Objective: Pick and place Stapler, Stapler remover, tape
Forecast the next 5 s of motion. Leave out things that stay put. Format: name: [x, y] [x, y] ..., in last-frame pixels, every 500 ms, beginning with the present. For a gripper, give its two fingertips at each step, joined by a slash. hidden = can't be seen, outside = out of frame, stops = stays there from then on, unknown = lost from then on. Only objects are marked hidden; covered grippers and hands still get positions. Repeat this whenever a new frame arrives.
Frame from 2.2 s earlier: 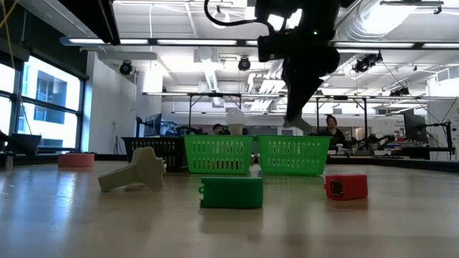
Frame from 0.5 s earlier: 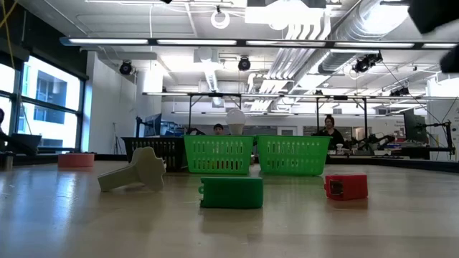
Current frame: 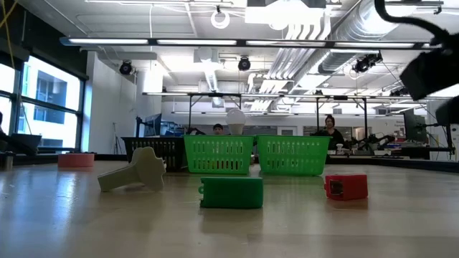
blue tape roll: hidden hidden [405, 130] [313, 26] [304, 1] hidden hidden hidden hidden [213, 28] [174, 97]
robot's left gripper: outside [189, 20]/[187, 15] [194, 48]/[191, 48] outside outside outside outside outside outside [213, 43]/[214, 45] [171, 105]/[171, 107]
robot's right gripper: outside outside [385, 139]/[382, 139] [301, 38]/[300, 38] outside outside outside outside outside outside outside

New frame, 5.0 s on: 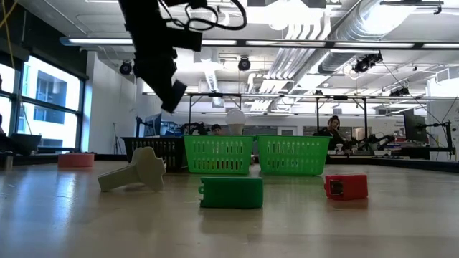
blue tape roll: [174, 97] [161, 128] hidden hidden hidden hidden hidden hidden hidden hidden hidden
grey staple remover: [136, 171] [136, 171] [136, 171] [136, 171] [136, 171] [145, 171] [153, 170] [159, 170] [152, 170] [144, 170] [143, 170]
robot's left gripper: [171, 105]/[171, 107] [159, 125]/[160, 128] [165, 128]/[164, 130] [137, 115]/[133, 112] [122, 131]/[118, 126] [135, 151]/[126, 139] [148, 169]/[141, 162] [154, 168]/[148, 166] [161, 129]/[157, 127] [136, 135]/[131, 141] [134, 151]/[130, 157]

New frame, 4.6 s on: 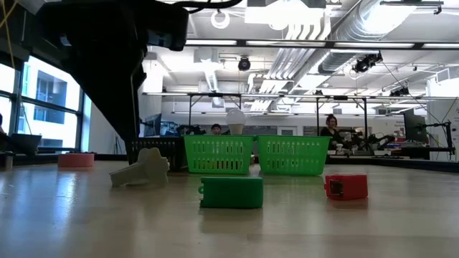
grey staple remover: [143, 170] [143, 170] [143, 170] [143, 170] [179, 104] [215, 38] hidden hidden hidden [281, 0] hidden
robot's left gripper: [136, 136]/[132, 141] [135, 154]/[131, 159] [140, 161]/[137, 168] [141, 194]/[137, 211] [142, 193]/[138, 200] [210, 62]/[209, 65] [251, 7]/[252, 8] outside outside outside outside

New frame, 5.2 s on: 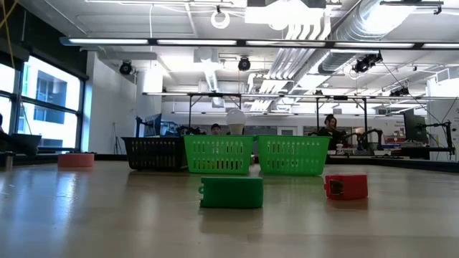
grey staple remover: hidden hidden hidden hidden [277, 9] [294, 49] hidden hidden hidden hidden hidden
robot's left gripper: outside outside outside outside outside outside outside [210, 12]/[208, 24] [195, 39]/[188, 54] [181, 47]/[174, 60] [169, 35]/[155, 47]
robot's right gripper: outside outside outside outside outside [310, 43]/[310, 43] [299, 101]/[301, 100] [287, 137]/[293, 136] [280, 108]/[282, 114] [354, 63]/[315, 84] [365, 125]/[325, 128]

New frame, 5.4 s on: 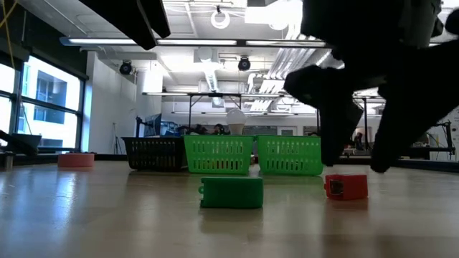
red mini stapler: [346, 187] [342, 186] [285, 140] [237, 109] [224, 108] hidden hidden hidden hidden hidden hidden
robot's left gripper: [168, 36]/[155, 48] [167, 37]/[154, 48] [160, 27]/[152, 41] outside outside outside outside outside [176, 44]/[159, 41] [219, 88]/[207, 80] [233, 140]/[221, 132]
robot's right gripper: [368, 161]/[327, 157] [360, 190]/[329, 183] [299, 160]/[293, 157] [231, 101]/[230, 101] [225, 105]/[226, 109] [228, 103]/[232, 107] [305, 50]/[301, 63] outside/[364, 23] [427, 20]/[409, 34] [428, 20]/[417, 31] [428, 17]/[416, 29]

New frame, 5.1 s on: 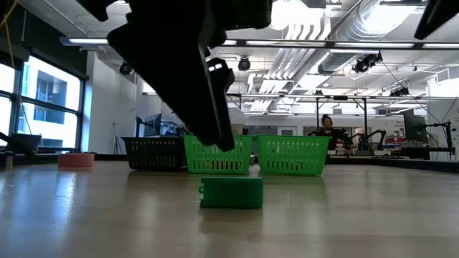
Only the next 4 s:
green mini stapler: [232, 193] [232, 193] [232, 193] [231, 189] [231, 186] [232, 111] [232, 24] [227, 81] [222, 138]
robot's left gripper: [231, 150]/[217, 145] [234, 165]/[222, 157] [238, 163]/[232, 156] [230, 208]/[226, 222] [220, 227]/[220, 232] [233, 108]/[233, 110] [231, 39]/[232, 38] [233, 112]/[234, 111] [220, 135]/[224, 133]
robot's right gripper: [430, 24]/[417, 35] [452, 92]/[435, 94] outside/[440, 96] outside/[435, 79] outside/[448, 46] outside outside outside outside

